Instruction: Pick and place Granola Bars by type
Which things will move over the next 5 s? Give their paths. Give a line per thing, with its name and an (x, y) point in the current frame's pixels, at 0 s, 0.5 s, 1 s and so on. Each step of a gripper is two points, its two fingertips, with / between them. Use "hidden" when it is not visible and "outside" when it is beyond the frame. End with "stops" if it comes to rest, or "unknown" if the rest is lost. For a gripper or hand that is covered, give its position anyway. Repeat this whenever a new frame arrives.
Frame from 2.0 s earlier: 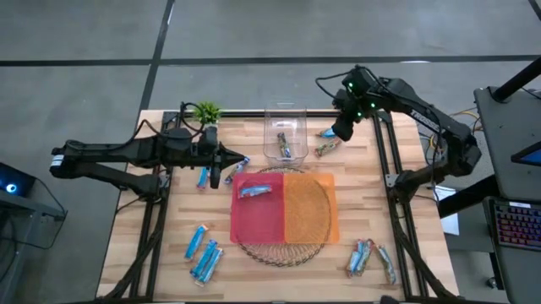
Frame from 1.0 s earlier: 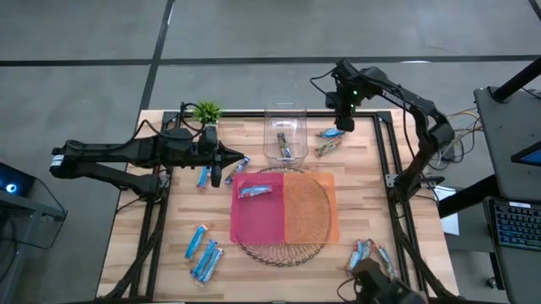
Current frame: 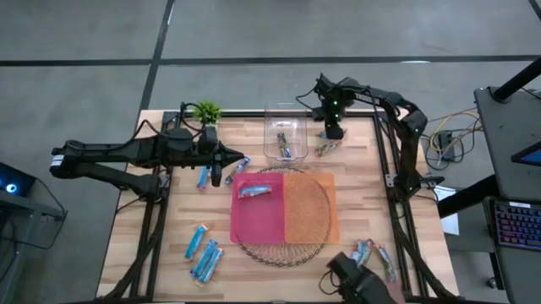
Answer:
blue and green granola bar: (332, 133) (332, 133) (332, 133) (332, 133) (332, 133) (333, 133) (336, 133) (334, 142) (329, 158) (322, 173) (312, 182)
robot's right gripper: (326, 135)/(325, 127) (325, 137)/(323, 129) (325, 138)/(324, 131) (325, 138)/(324, 132) (325, 136)/(325, 134) (329, 137)/(328, 135) (329, 132)/(328, 130) (326, 150)/(325, 147) (321, 163)/(321, 160) (313, 178)/(313, 175) (303, 184)/(304, 181)

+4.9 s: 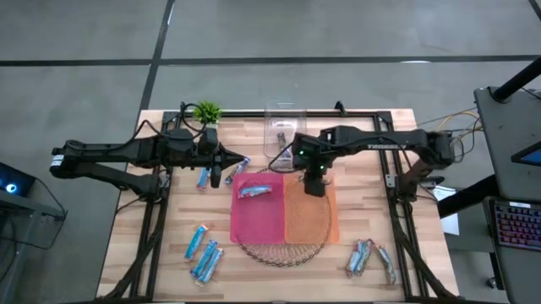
blue and green granola bar: (314, 181) (306, 185) (304, 186) (304, 187) (304, 194) stops
robot's left gripper: (243, 158)/(243, 158) (243, 158)/(243, 158) (243, 159)/(243, 159) (243, 159)/(243, 159) (243, 159)/(243, 159) (243, 159)/(243, 159) (243, 159)/(243, 159) (236, 160)/(236, 160) (222, 156)/(222, 156) (211, 160)/(211, 160) (200, 163)/(200, 163)
robot's right gripper: (305, 182)/(305, 180) (297, 187)/(297, 185) (296, 188)/(296, 185) (297, 188)/(297, 186) (298, 192)/(299, 184) (298, 191)/(299, 186) (300, 190)/(300, 190) (309, 180)/(309, 180) (313, 173)/(313, 173) stops

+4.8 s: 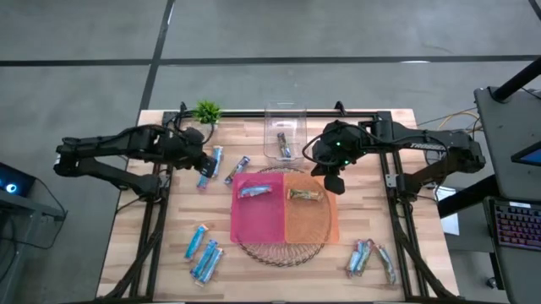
robot's left gripper: (209, 160)/(209, 160) (203, 163)/(203, 163) (200, 157)/(201, 157) (191, 148)/(200, 151) (198, 155)/(209, 157) (199, 158)/(210, 159) (201, 163)/(211, 165) (199, 165)/(210, 168) stops

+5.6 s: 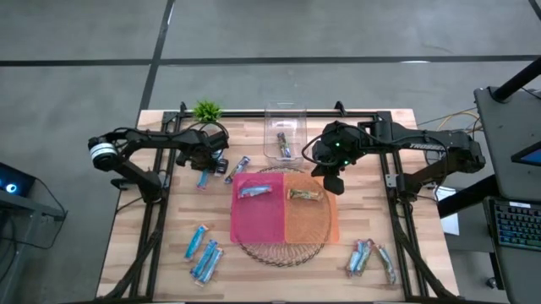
blue granola bar: (209, 171) (210, 171) (211, 169) (216, 163) (232, 156) (247, 168) (263, 197) (261, 201) (258, 204) stops
robot's left gripper: (205, 170)/(210, 171) (207, 171)/(209, 172) (208, 169)/(210, 170) (211, 162)/(214, 163) (237, 150)/(240, 151) (254, 165)/(256, 167) (268, 195)/(269, 198) (263, 203)/(263, 206) stops

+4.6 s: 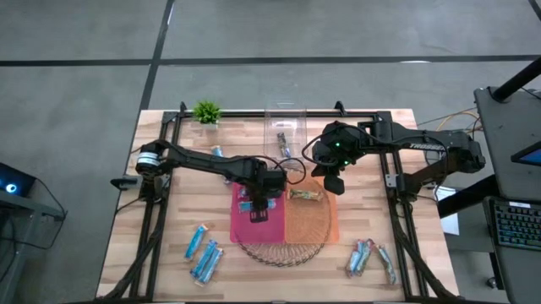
robot's left gripper: (262, 205)/(262, 208) (262, 205)/(262, 208) (261, 202)/(262, 210) (261, 204)/(261, 209) (255, 206)/(255, 206) (269, 179)/(269, 179) (258, 166)/(258, 166) (252, 156)/(253, 156) (252, 151)/(252, 151) stops
robot's right gripper: (312, 175)/(312, 175) (312, 175)/(312, 175) (312, 175)/(312, 175) (312, 175)/(312, 175) (312, 175)/(312, 175) (314, 174)/(314, 174) (321, 154)/(321, 154) (335, 130)/(335, 130) (342, 123)/(342, 123) (338, 127)/(338, 127) (334, 133)/(334, 133)

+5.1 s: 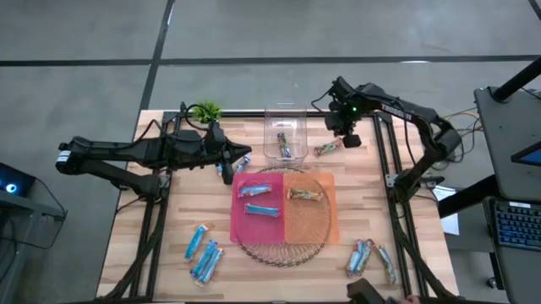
green and brown granola bar: (328, 147) (328, 147) (328, 147) (328, 147) (328, 147) (328, 147) (328, 147) (329, 147) (329, 142) (328, 133) (327, 131)
robot's right gripper: (334, 136)/(334, 136) (331, 141)/(331, 141) (331, 146)/(331, 146) (332, 148)/(330, 142) (332, 149)/(329, 139) (332, 154)/(329, 145) (332, 152)/(329, 146) (331, 150)/(330, 148) (332, 147)/(331, 145) (329, 135)/(329, 133) (329, 135)/(329, 132)

